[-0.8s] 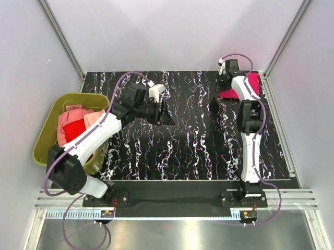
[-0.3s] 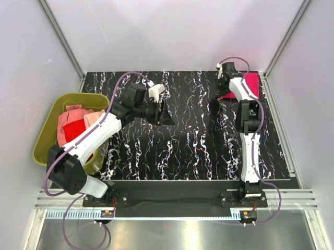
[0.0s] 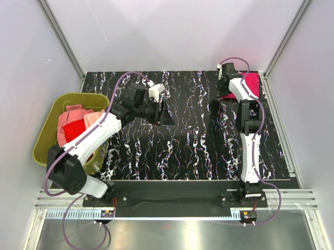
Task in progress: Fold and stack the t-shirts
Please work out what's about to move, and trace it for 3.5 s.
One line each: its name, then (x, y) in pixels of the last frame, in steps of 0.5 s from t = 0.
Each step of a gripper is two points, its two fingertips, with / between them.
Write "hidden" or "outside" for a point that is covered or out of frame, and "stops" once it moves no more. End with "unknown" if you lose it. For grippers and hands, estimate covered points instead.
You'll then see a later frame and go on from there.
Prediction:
robot's left gripper: (168, 122)/(175, 124) (168, 123)/(175, 125) (168, 124)/(174, 125) (168, 124)/(174, 125) (157, 102)/(167, 105) (140, 109)/(157, 111) (135, 110)/(151, 114) (136, 111)/(152, 115)
robot's right gripper: (220, 97)/(220, 97) (224, 97)/(224, 97) (225, 100)/(225, 100) (225, 95)/(225, 95) (221, 95)/(237, 101) (221, 109)/(235, 115) (222, 109)/(236, 115) (221, 114)/(235, 119)

